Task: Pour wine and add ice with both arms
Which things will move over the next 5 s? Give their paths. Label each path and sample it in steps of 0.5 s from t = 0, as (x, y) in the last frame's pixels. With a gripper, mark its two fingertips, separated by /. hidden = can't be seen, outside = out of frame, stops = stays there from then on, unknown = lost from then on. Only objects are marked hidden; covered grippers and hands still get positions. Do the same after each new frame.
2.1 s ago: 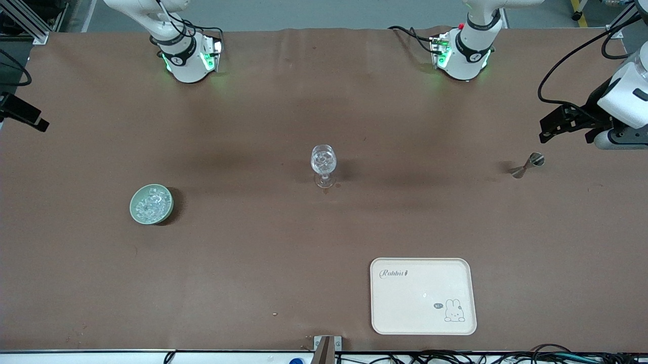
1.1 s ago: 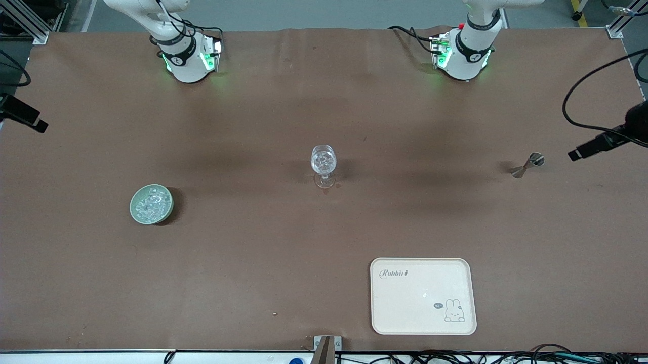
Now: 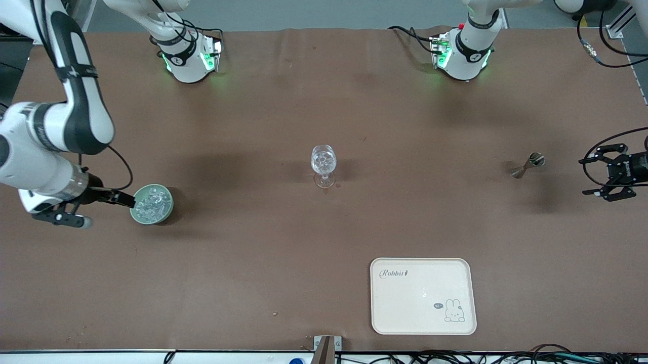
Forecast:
metal jigger: (528, 166) (528, 166) (528, 166) (529, 168) (530, 169) (532, 170) (533, 167) (527, 162) (501, 155) (475, 147) (428, 146)
clear ice cube: (158, 200) (158, 200) (158, 200) (158, 200) (158, 200) (158, 200) (158, 200) (153, 199) (130, 196) (108, 193) (80, 172)
robot's left gripper: (584, 192)/(580, 164) (554, 186)/(551, 161) (534, 181)/(530, 162) (529, 179)/(524, 161) (529, 175)/(526, 166) (533, 176)/(530, 167) (533, 173)/(530, 165) (532, 168)/(529, 159) (529, 156)/(527, 148) (491, 151)/(490, 142) (412, 153)/(414, 144)
robot's right gripper: (102, 199)/(131, 204) (126, 198)/(152, 203) (140, 198)/(157, 200) (143, 200)/(158, 202) (145, 200)/(159, 202) (147, 201)/(158, 202) (148, 199)/(159, 201) (150, 199)/(157, 200) (148, 200)/(156, 201) (116, 204)/(124, 206) (55, 177)/(65, 178)

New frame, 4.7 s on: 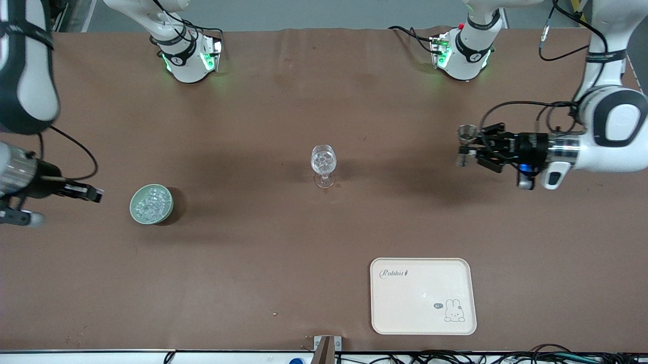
metal jigger: (465, 145) (403, 148) (346, 151) (345, 161) (344, 169) (347, 168) (347, 167) stops
clear ice cube: (99, 192) (68, 158) (39, 126) (41, 127) (43, 127) (44, 127) (44, 127) (45, 127) (45, 127) (46, 127) (51, 128)
robot's left gripper: (458, 150)/(459, 141) (387, 156)/(389, 147) (346, 161)/(347, 152) (338, 171)/(340, 163) (339, 171)/(342, 164) (343, 169)/(347, 163) (342, 168)/(346, 162) (343, 167)/(348, 162) (342, 169)/(347, 165) (343, 167)/(347, 163) (341, 162)/(345, 157)
robot's right gripper: (90, 197)/(99, 199) (38, 156)/(49, 158) (27, 134)/(38, 135) (29, 134)/(40, 135) (30, 134)/(41, 135) (30, 134)/(42, 136) (32, 134)/(43, 136) stops

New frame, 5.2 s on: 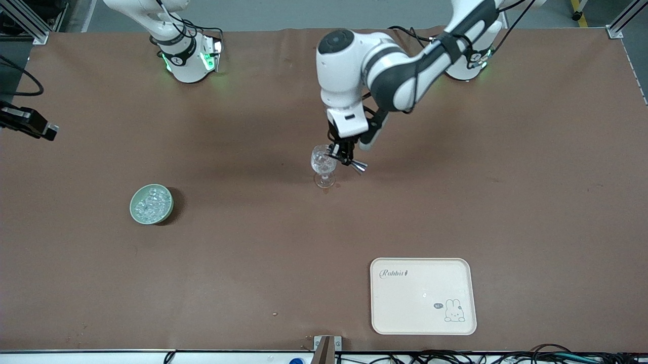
metal jigger: (347, 161) (368, 176) (405, 215) (427, 248) (443, 275) (449, 281) (455, 288) stops
clear ice cube: (54, 128) (156, 134) (266, 146) (308, 152) (329, 156) (327, 158) stops
robot's left gripper: (346, 163)/(349, 158) (365, 179)/(368, 173) (407, 220)/(407, 212) (430, 262)/(428, 254) (442, 285)/(438, 278) (447, 289)/(443, 283) (459, 296)/(451, 286) (483, 298)/(461, 274) (495, 280)/(488, 251) (512, 290)/(510, 261) (547, 280)/(552, 253)
robot's right gripper: (44, 135)/(55, 136) (143, 138)/(154, 141) (257, 154)/(266, 157) (306, 154)/(314, 158) (314, 149)/(322, 153) (318, 150)/(326, 154) (317, 150)/(327, 155) (315, 149)/(329, 156) (302, 155)/(327, 167) (203, 163)/(238, 178) (51, 149)/(93, 162)

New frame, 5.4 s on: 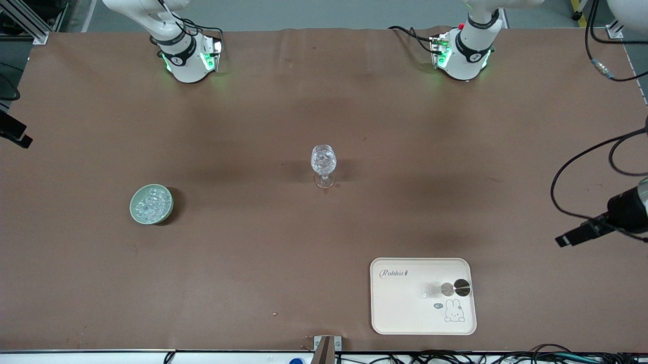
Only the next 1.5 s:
robot's left gripper: (558, 244)/(584, 231) (550, 180)/(587, 178) (548, 149)/(588, 147) (545, 142)/(588, 141)

